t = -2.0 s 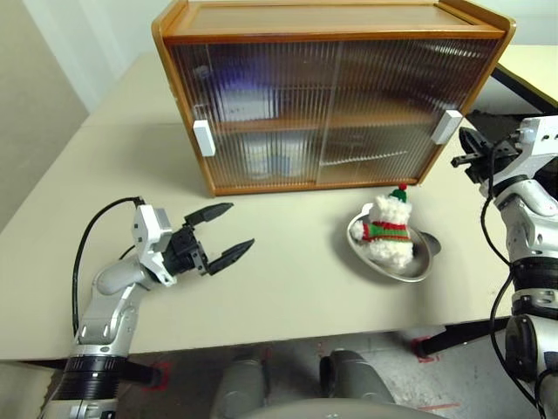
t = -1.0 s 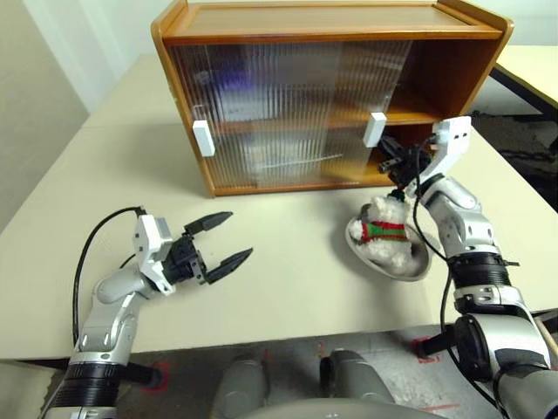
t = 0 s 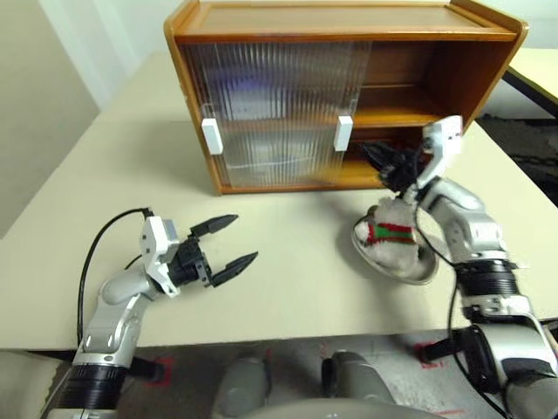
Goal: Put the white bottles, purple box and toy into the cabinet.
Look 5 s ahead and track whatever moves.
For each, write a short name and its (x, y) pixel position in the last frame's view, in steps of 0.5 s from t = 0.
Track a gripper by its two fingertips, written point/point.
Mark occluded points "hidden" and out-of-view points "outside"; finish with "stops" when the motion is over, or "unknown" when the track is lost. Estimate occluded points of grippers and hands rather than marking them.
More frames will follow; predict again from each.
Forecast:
ribbed glass sliding door with white handle: (286, 112) (289, 111) (291, 111) (293, 111) (293, 111) (293, 111) (293, 111) (293, 111) (293, 111) (293, 111) (298, 112)
white plush snowman toy: (392, 234) (395, 235) (397, 236) (398, 236) (406, 206) (402, 129) (401, 97) (396, 86) (393, 81) (392, 84) (397, 89)
left gripper: (238, 216)/(258, 252) (241, 215)/(260, 251) (243, 214)/(263, 250) (246, 215)/(264, 253) (245, 205)/(264, 240) (243, 186)/(268, 218) (243, 185)/(269, 215) (247, 188)/(271, 218) (251, 192)/(274, 223) (252, 194)/(274, 226) (250, 195)/(272, 227)
right gripper: (359, 146)/(364, 143) (369, 179)/(373, 175) (379, 213)/(382, 208) (390, 230)/(393, 225) (404, 199)/(407, 196) (404, 125)/(407, 122) (404, 93)/(407, 90) (400, 85)/(406, 80) (397, 86)/(411, 78) (414, 104)/(434, 91) (442, 161)/(453, 153)

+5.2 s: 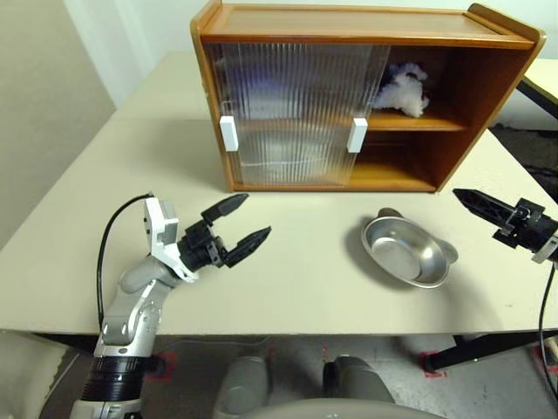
ribbed glass sliding door with white handle: (302, 113) (298, 113) (301, 113) (304, 113) (300, 113) (297, 112) (295, 112) (292, 112) stops
white plush snowman toy: (400, 90) (396, 90) (398, 90) (402, 93) (398, 90) (395, 88) (392, 87) (390, 87) stops
steel bowl with two handles: (407, 251) (404, 249) (405, 251) (402, 244) (405, 207) (404, 177) (388, 165) (381, 154) (378, 149) stops
right gripper: (452, 191)/(456, 189) (460, 240)/(464, 238) (437, 244)/(439, 242) (439, 227)/(441, 224) (446, 193)/(448, 190) (442, 171)/(446, 168) (425, 162)/(428, 160) (413, 154)/(416, 152) (405, 150)/(409, 148) (405, 159)/(409, 149) (387, 178)/(390, 175)

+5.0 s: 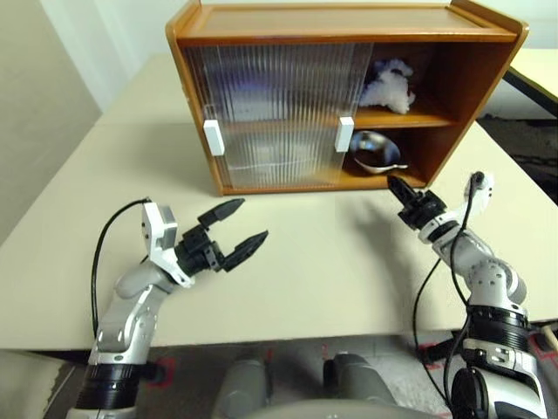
ribbed glass sliding door with white handle: (289, 113) (296, 112) (299, 112) (313, 111) (330, 111) (362, 111) (398, 112) (412, 112) stops
white plush snowman toy: (386, 87) (395, 87) (398, 87) (400, 88) (403, 90) (401, 89) stops
steel bowl with two handles: (374, 152) (381, 151) stops
left gripper: (245, 199)/(268, 230) (243, 196)/(268, 228) (244, 195)/(269, 226) (245, 193)/(269, 225) (247, 193)/(270, 225) (247, 193)/(269, 224) (247, 193)/(269, 223) (248, 193)/(271, 224) (226, 191)/(252, 217) (154, 196)/(190, 207) (119, 203)/(159, 206)
right gripper: (387, 178)/(390, 175) (315, 157)/(317, 155) (321, 139)/(324, 137) (342, 134)/(345, 132) (363, 130)/(366, 128) (397, 128)/(400, 127) (434, 131)/(438, 128) (449, 132)/(453, 130) (407, 154)/(416, 153) (434, 197)/(457, 195) (482, 198)/(509, 199)

